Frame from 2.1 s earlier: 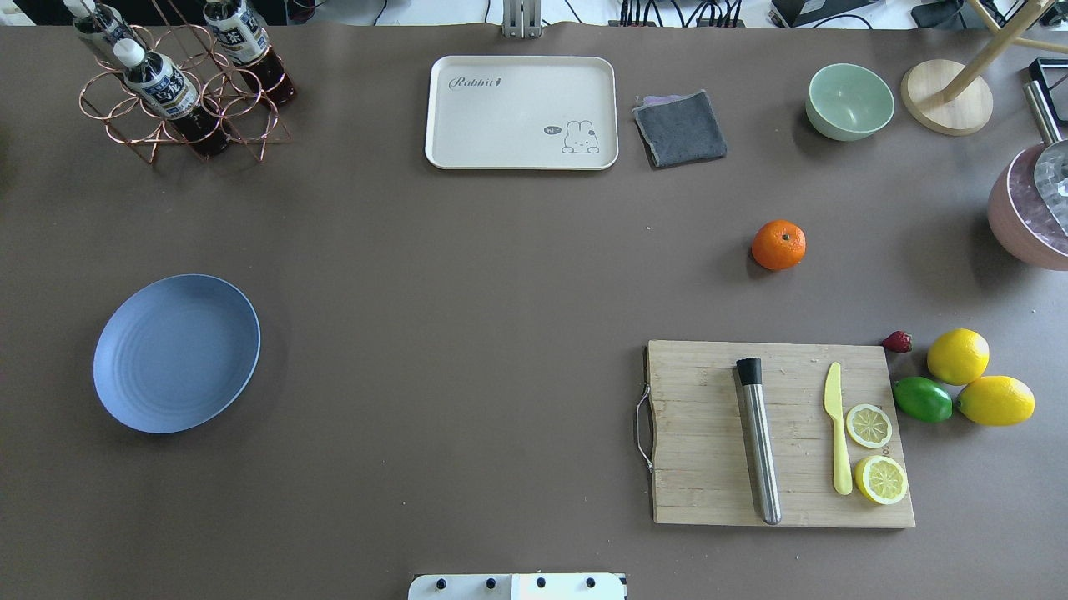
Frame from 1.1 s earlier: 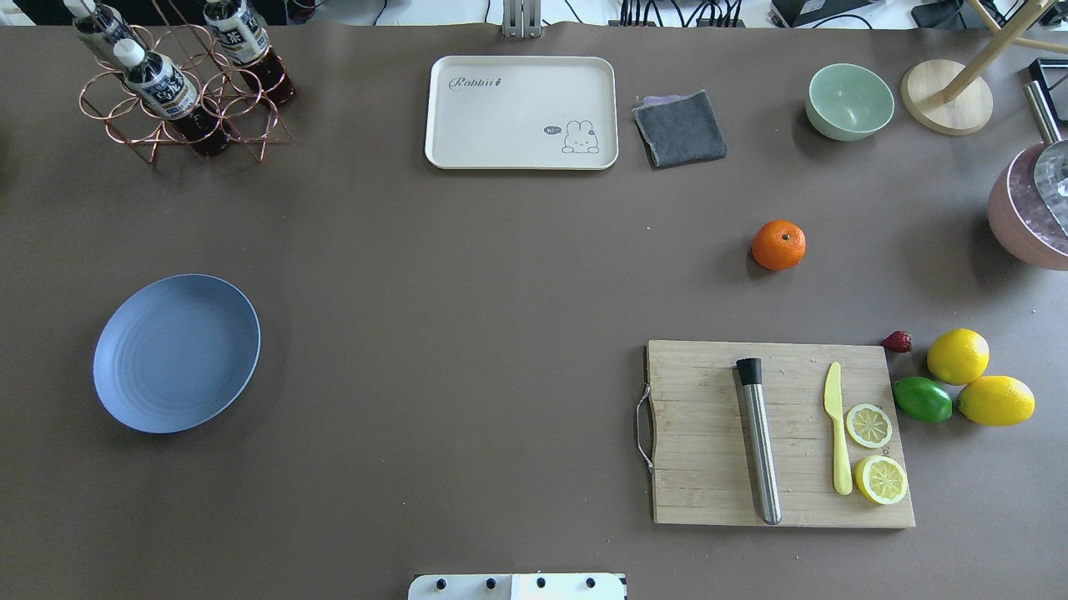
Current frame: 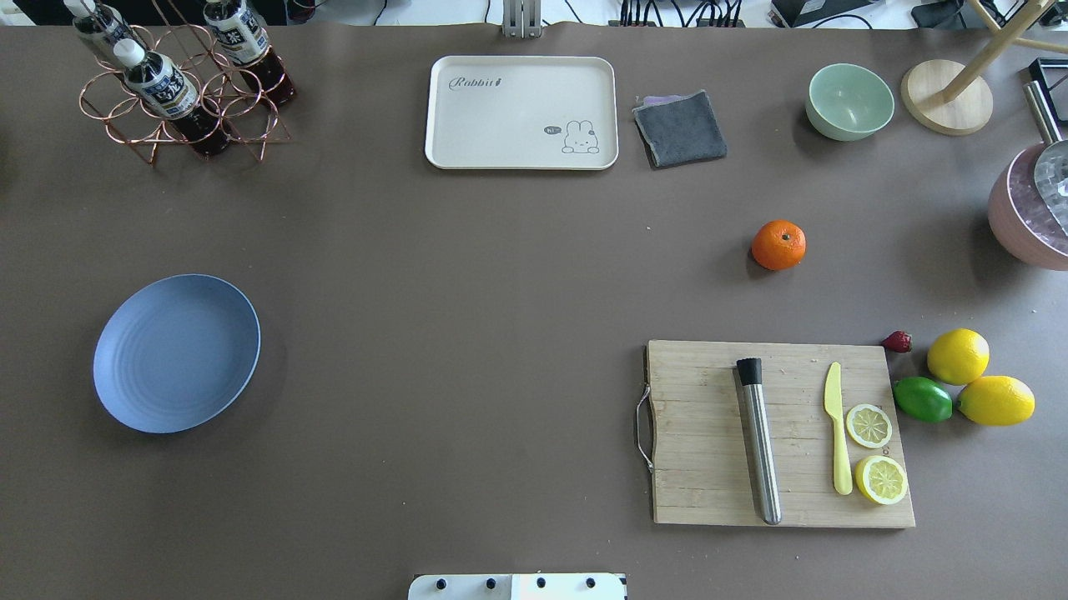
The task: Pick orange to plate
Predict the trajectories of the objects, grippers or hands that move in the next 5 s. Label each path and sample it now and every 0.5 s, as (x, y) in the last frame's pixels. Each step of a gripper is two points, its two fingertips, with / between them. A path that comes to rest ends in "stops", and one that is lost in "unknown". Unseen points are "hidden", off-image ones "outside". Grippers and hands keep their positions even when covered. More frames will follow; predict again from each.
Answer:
blue plate: (177, 353) (177, 353) (177, 353) (177, 353) (177, 353) (177, 353) (205, 347) (304, 280) (441, 261) (508, 274) (512, 280)
robot's left gripper: outside outside outside outside/(21, 302) (56, 337)/(103, 338) (98, 346)/(131, 348) (131, 343)/(133, 343) (230, 269)/(233, 268) (380, 271)/(383, 271) (433, 279)/(437, 278) (398, 267)/(437, 260)
robot's right gripper: outside outside outside (961, 229)/(1030, 232) (926, 237)/(992, 240) (922, 238)/(988, 241) (920, 236)/(985, 238) (918, 235)/(984, 237) (915, 234)/(981, 237) (910, 232)/(975, 234) (901, 226)/(965, 228)

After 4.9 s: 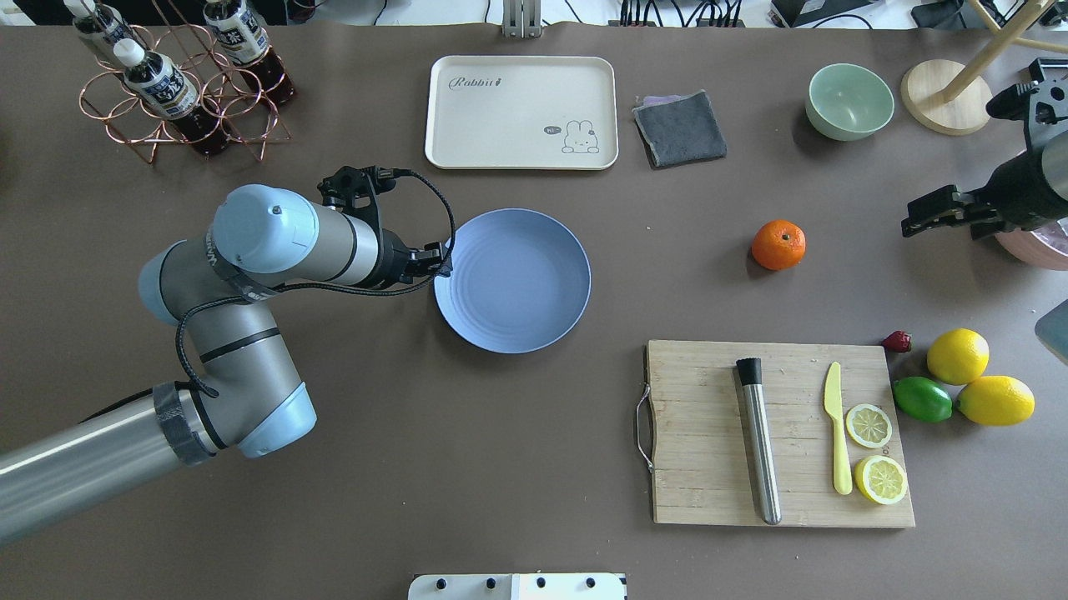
orange: (778, 245) (778, 245) (778, 245) (778, 245) (778, 245) (778, 245) (778, 245) (776, 245) (734, 241) (625, 244) (551, 274)
robot's left gripper: (415, 276)/(444, 271) (283, 228)/(339, 223) (0, 168)/(59, 181) outside outside outside outside outside outside outside outside
robot's right gripper: (905, 229)/(970, 232) (882, 215)/(946, 217) (855, 213)/(917, 214) (815, 206)/(876, 206) (772, 212)/(831, 212) (756, 228)/(814, 228) (748, 241)/(806, 240) (748, 245)/(804, 244) (719, 237)/(766, 239) (592, 238)/(640, 250) (500, 267)/(546, 285)

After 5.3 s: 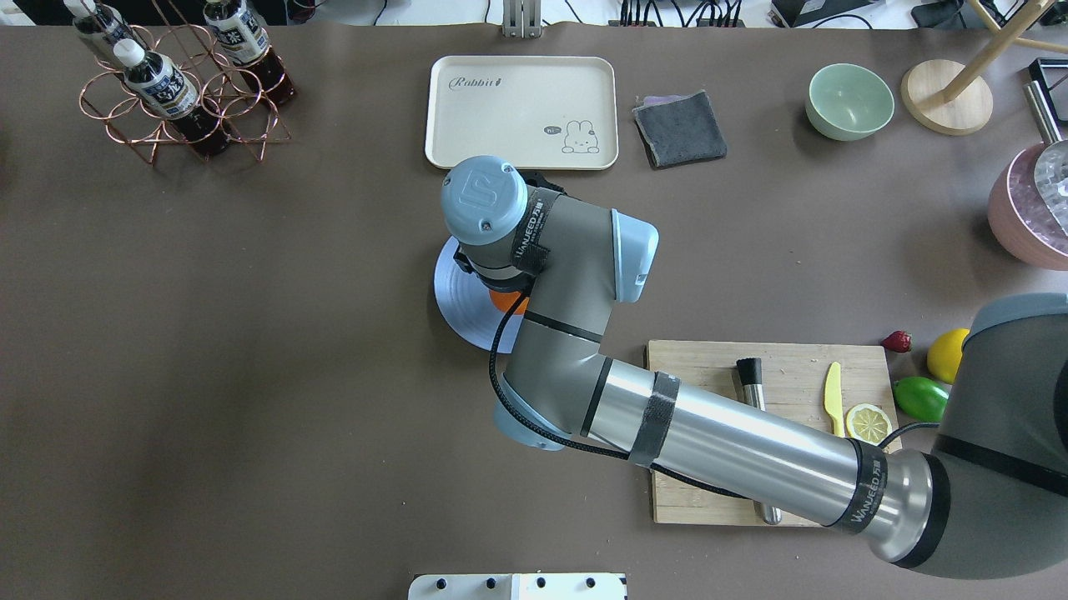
robot's right gripper: (494, 280)/(539, 297) (490, 281)/(534, 298) (484, 258)/(540, 279) (516, 207)/(575, 228) (671, 162)/(738, 173) (916, 173)/(990, 164) outside outside outside outside outside

